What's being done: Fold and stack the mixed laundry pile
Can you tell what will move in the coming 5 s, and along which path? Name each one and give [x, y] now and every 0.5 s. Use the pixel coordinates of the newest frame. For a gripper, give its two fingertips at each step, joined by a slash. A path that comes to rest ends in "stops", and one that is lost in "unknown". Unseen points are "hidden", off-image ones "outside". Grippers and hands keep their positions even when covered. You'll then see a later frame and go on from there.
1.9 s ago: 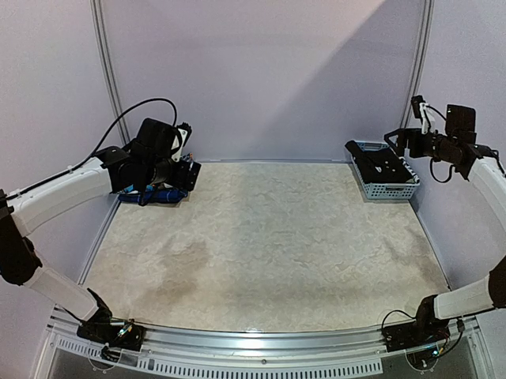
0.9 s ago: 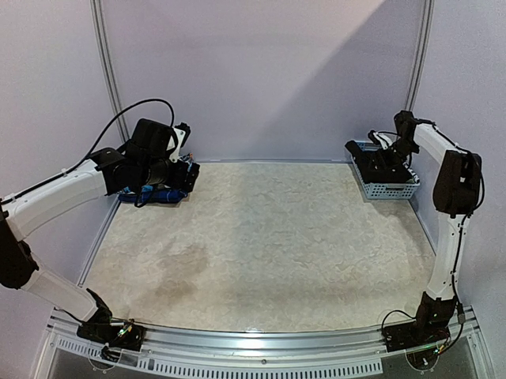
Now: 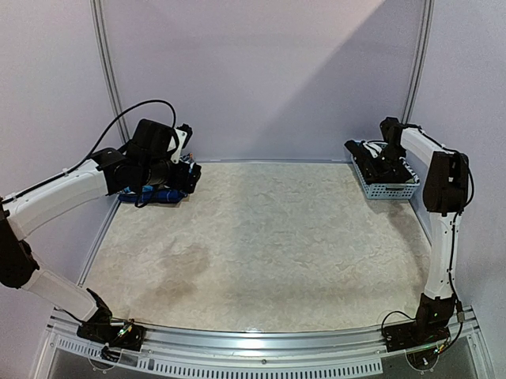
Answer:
black button-up shirt: [379, 165] [382, 163] [373, 152] [308, 182] [315, 218] [319, 241] [319, 241] [319, 241] [319, 241] [290, 234] [280, 228]
robot's left gripper: [169, 164]/[199, 175] [171, 165]/[201, 176] [171, 167]/[201, 178] [168, 165]/[198, 177] [178, 168]/[205, 181] [239, 224]/[264, 239] [244, 253]/[268, 254] [189, 227]/[216, 223] [163, 225]/[191, 220] [154, 220]/[184, 217] [132, 196]/[163, 195]
robot's right gripper: [366, 179]/[375, 176] [375, 160]/[376, 160] [369, 117]/[370, 116] [351, 87]/[352, 86] [354, 190]/[365, 184] [357, 256]/[359, 239] [339, 293]/[335, 273] [266, 285]/[266, 267] [265, 279]/[267, 271] [253, 252]/[253, 252] [299, 118]/[300, 118]

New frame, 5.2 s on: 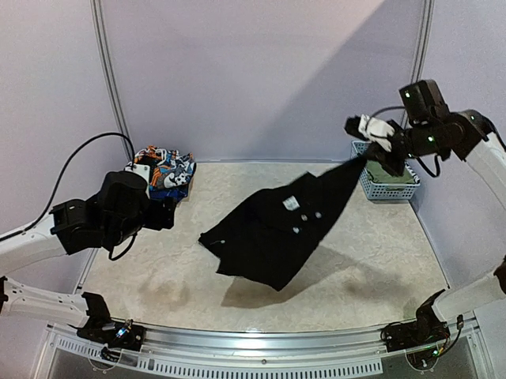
black button-up shirt: [283, 224] [300, 244] [299, 244] [294, 238] [277, 221] [248, 201] [254, 228] [258, 245] stops
robot's left gripper: [145, 197]/[176, 201] [228, 200]/[253, 210] [214, 218]/[237, 222] [233, 221]/[238, 221] [216, 173]/[216, 173] [151, 159]/[152, 159] [181, 132]/[182, 132] [178, 164]/[195, 164] [168, 218]/[185, 221] [152, 244]/[172, 241] [161, 254]/[166, 253]
robot's right gripper: [361, 156]/[361, 156] [382, 219]/[382, 219] [380, 211]/[380, 211] [376, 210]/[377, 210] [373, 181]/[373, 180] [380, 157]/[380, 157] [369, 139]/[369, 139] [357, 176]/[367, 173] [365, 230]/[374, 222] [359, 254]/[370, 246] [362, 252]/[362, 251]

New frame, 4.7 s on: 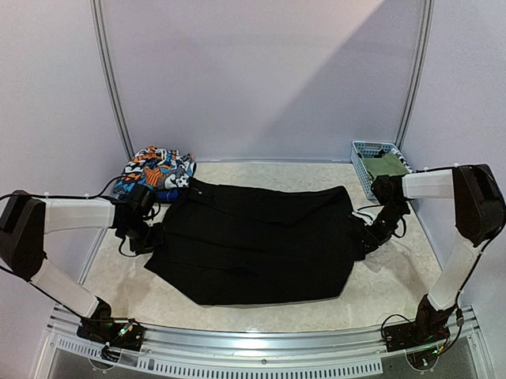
black button-up shirt: [258, 245] [262, 243] [265, 243] [267, 245] [267, 245] [267, 245] [268, 247] [269, 252] [270, 256] [273, 261] [276, 258]
robot's left gripper: [153, 250]/[169, 246] [160, 247]/[161, 247] [159, 242]/[161, 241] [169, 253]/[180, 254] [221, 290]/[230, 302] [195, 252]/[210, 259] [200, 261]/[213, 271] [249, 310]/[253, 330] [260, 315]/[262, 338] [281, 319]/[281, 319] [302, 254]/[302, 254]
robot's right gripper: [359, 254]/[367, 249] [368, 250]/[369, 250] [394, 224]/[396, 223] [386, 232]/[391, 224] [347, 281]/[345, 266] [298, 302]/[291, 284] [294, 293]/[293, 292] [304, 303]/[303, 303] [307, 292]/[307, 292] [325, 293]/[316, 280] [341, 260]/[335, 247]

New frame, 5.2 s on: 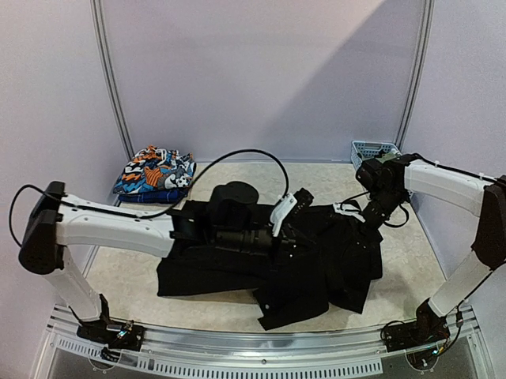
black button-up shirt: [277, 257] [277, 260] [277, 260] [277, 262] stops
robot's left gripper: [317, 247]/[317, 247] [313, 244]/[324, 247] [229, 254]/[246, 258] [197, 265]/[211, 265] [186, 269]/[202, 269] [180, 205]/[198, 205] [186, 220]/[201, 218] [187, 210]/[199, 208] [193, 213]/[205, 210] [197, 217]/[204, 215] [207, 199]/[207, 199]
robot's right gripper: [344, 258]/[340, 245] [349, 269]/[347, 255] [356, 263]/[358, 251] [356, 261]/[360, 251] [363, 266]/[367, 257] [344, 191]/[349, 180] [335, 212]/[339, 201] [328, 219]/[330, 212] [324, 219]/[327, 213] stops

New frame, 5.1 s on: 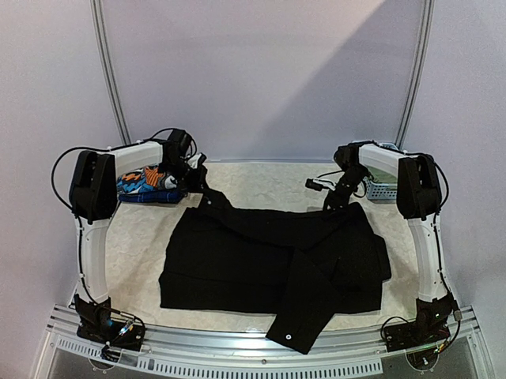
robot's left gripper: [209, 192]/[209, 192] [225, 122]/[225, 122] [226, 136]/[230, 133] [202, 147]/[218, 146] [188, 236]/[204, 234] [185, 258]/[201, 256] [177, 262]/[193, 260] [177, 216]/[194, 214] [189, 226]/[201, 222] [191, 231]/[203, 225] [193, 231]/[204, 225]
robot's right gripper: [323, 219]/[326, 212] [330, 186]/[337, 179] [331, 183]/[340, 177] [337, 204]/[345, 196] [347, 221]/[355, 212] [356, 235]/[363, 225] [364, 254]/[369, 243] [349, 189]/[356, 179] [332, 200]/[340, 196] [333, 204]/[342, 201] [341, 204]/[348, 202]

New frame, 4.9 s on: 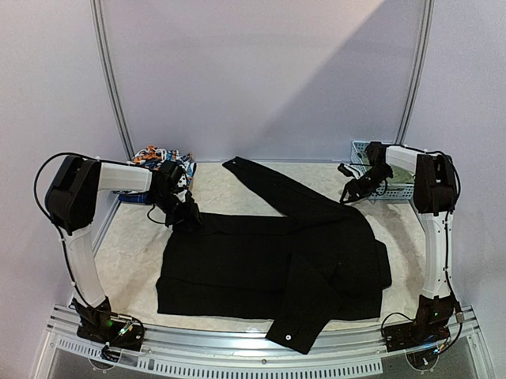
black button-up shirt: [279, 261] [279, 261] [279, 259] [281, 257] [279, 260] [279, 261] [278, 262] [276, 264] [275, 265] [275, 263] [281, 250]
robot's left gripper: [193, 231]/[204, 225] [195, 230]/[201, 227] [196, 220]/[196, 220] [193, 220]/[193, 220] [189, 219]/[189, 219] [189, 219]/[189, 219] [189, 220]/[189, 220] [179, 232]/[184, 231] [185, 215]/[194, 213] [198, 222]/[206, 220] [208, 205]/[214, 203]
robot's right gripper: [341, 202]/[350, 200] [341, 204]/[343, 204] [339, 201]/[339, 201] [346, 191]/[346, 191] [350, 198]/[350, 198] [353, 209]/[354, 209] [357, 225]/[357, 225] [363, 235]/[366, 235] [359, 212]/[363, 212] [349, 226]/[353, 226] [348, 205]/[352, 204]

